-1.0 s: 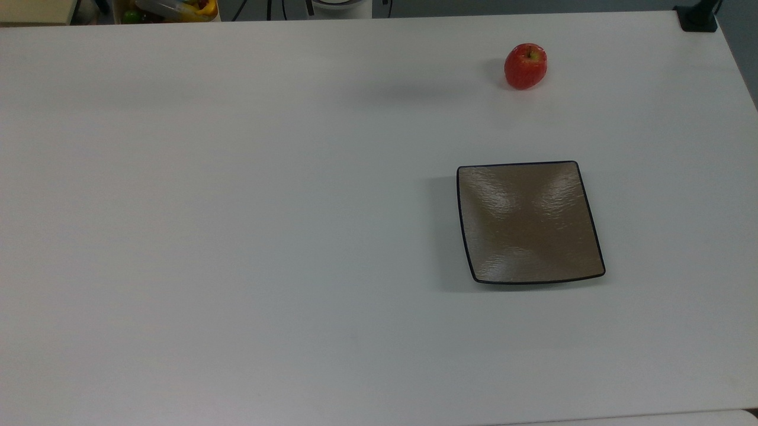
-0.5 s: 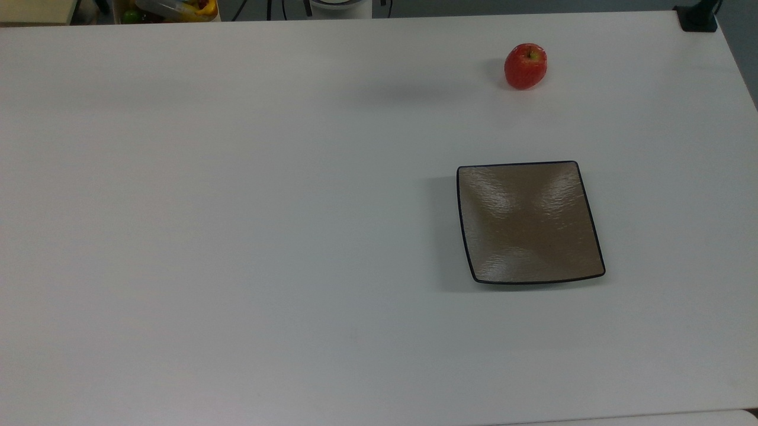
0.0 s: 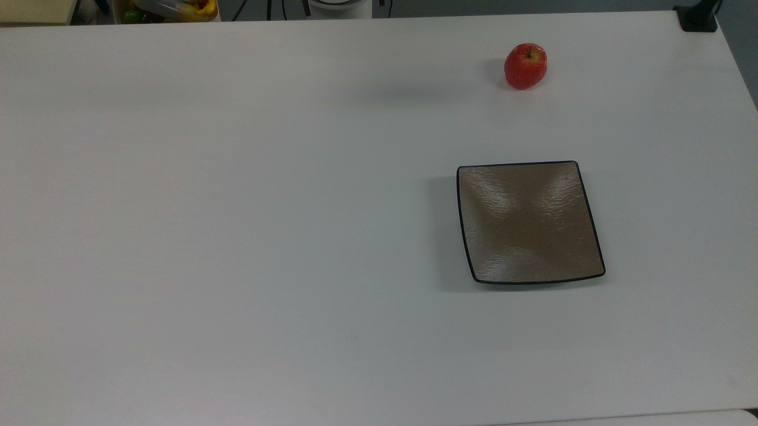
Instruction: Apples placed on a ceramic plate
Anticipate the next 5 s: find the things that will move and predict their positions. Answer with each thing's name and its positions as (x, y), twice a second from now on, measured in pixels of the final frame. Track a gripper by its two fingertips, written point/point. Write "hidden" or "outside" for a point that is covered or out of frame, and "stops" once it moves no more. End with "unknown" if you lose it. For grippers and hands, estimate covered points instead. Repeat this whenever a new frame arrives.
black robot gripper: outside outside outside outside outside outside (523, 26)/(552, 1) (525, 52)/(557, 22) (519, 70)/(549, 42) (509, 81)/(539, 53) (508, 83)/(537, 56)

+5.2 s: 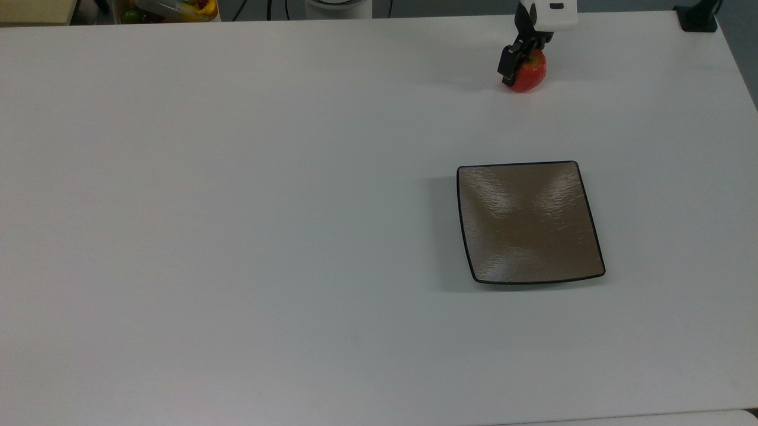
red apple: (525, 69) (521, 58) (482, 42) (459, 67) (493, 133) (532, 196) (538, 224) stops
black robot gripper: (508, 84)/(537, 57) (499, 72)/(537, 45) (455, 53)/(505, 29) (431, 77)/(486, 54) (465, 143)/(518, 121) (506, 205)/(556, 184) (514, 233)/(560, 212) (509, 236)/(564, 212) (516, 207)/(575, 186) (468, 91)/(540, 77) outside

